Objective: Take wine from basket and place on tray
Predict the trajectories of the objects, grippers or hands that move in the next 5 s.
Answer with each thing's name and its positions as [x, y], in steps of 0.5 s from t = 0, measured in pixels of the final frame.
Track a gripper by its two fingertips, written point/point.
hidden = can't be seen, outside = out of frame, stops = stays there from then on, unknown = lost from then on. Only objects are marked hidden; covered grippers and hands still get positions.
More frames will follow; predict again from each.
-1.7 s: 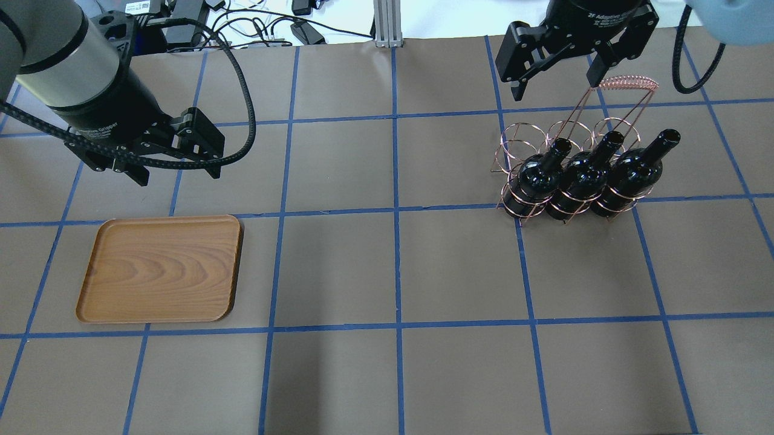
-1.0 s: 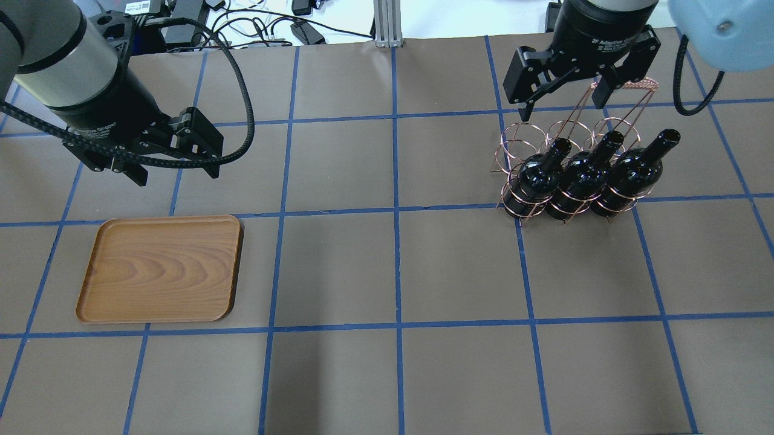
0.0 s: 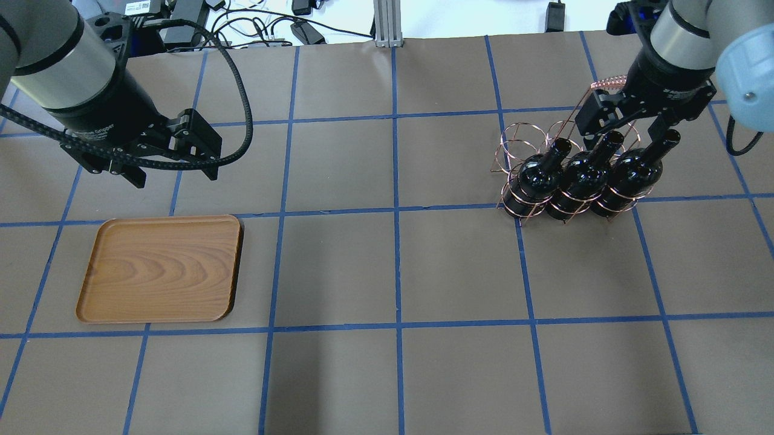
dark wine bottle: [583, 178] [583, 178] [583, 178] [583, 178] [583, 178] [584, 176] [592, 163] [579, 156] [513, 177] [448, 198] [375, 218]
robot's left gripper: [146, 181]/[212, 174] [146, 183]/[212, 176] [146, 184]/[213, 177] [143, 186]/[210, 180] [141, 186]/[208, 180] [141, 186]/[208, 180] [140, 186]/[208, 180] [140, 186]/[208, 180] [137, 185]/[204, 179] [132, 183]/[199, 176] [107, 181]/[175, 171]
robot's right gripper: [597, 145]/[656, 138] [591, 143]/[643, 139] [590, 143]/[632, 140] [590, 149]/[624, 146] [590, 152]/[622, 150] [596, 154]/[615, 153] [604, 135]/[623, 133] [651, 95]/[676, 93] [587, 122]/[614, 120] [452, 161]/[476, 162] [357, 191]/[378, 194]

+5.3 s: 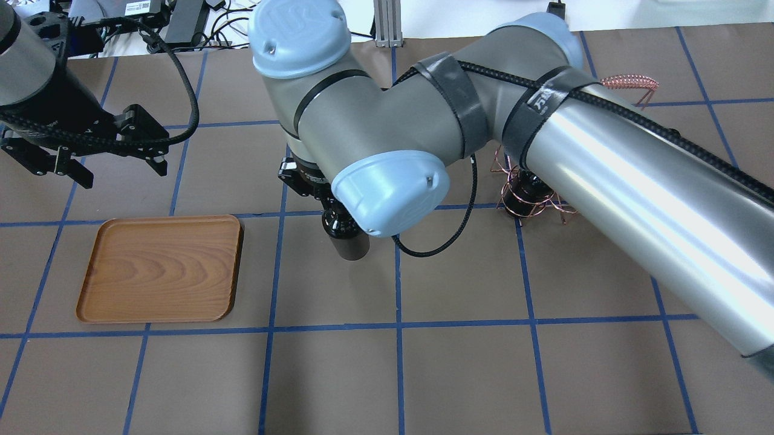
dark wine bottle: [346, 227] [331, 248] hidden hidden hidden hidden hidden hidden [342, 291] stops
robot's left gripper: [93, 181]/[162, 170] [92, 182]/[161, 170] [91, 183]/[160, 171] [92, 184]/[161, 172] [94, 183]/[162, 171] [92, 184]/[160, 173] [90, 182]/[159, 171] [89, 181]/[159, 169] [127, 186]/[196, 177] [216, 222]/[286, 218] [274, 257]/[339, 257]
robot's right gripper: [331, 203]/[351, 207] [311, 226]/[330, 230] [308, 240]/[327, 245] [326, 270]/[345, 274] [326, 271]/[345, 275] [323, 271]/[343, 275] [316, 270]/[347, 276] [310, 214]/[370, 222] [459, 144]/[525, 137] [533, 123]/[600, 110] [541, 126]/[607, 112]

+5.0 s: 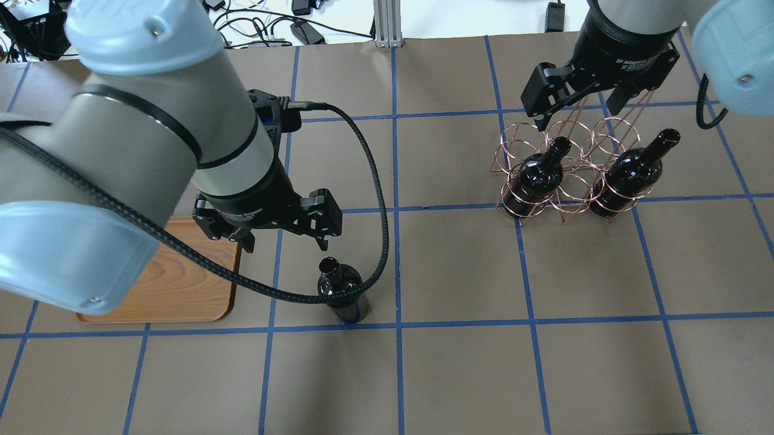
dark wine bottle: [342, 291] [342, 291] [342, 291] [342, 291] [342, 291] [342, 291] [342, 288] [337, 275] [284, 241] [171, 214] [133, 215]
robot's left gripper: [274, 257]/[339, 257] [295, 264]/[353, 266] [301, 265]/[358, 268] [305, 271]/[357, 275] [314, 274]/[352, 276] [320, 274]/[347, 276] [324, 272]/[343, 274] [313, 251]/[333, 253] [233, 204]/[253, 206] [128, 179]/[147, 182] [90, 187]/[107, 190]

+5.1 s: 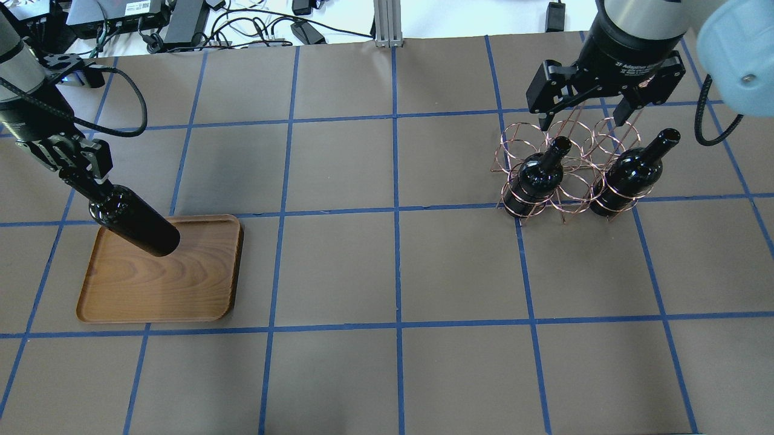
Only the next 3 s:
dark wine bottle: [128, 216] [130, 221] [132, 227] [134, 236] stops
robot's left gripper: [89, 187]/[105, 190] [94, 191]/[109, 193] [94, 197]/[110, 200] [94, 200]/[111, 203] [79, 192]/[115, 197] [69, 175]/[124, 175] [105, 140]/[165, 138]

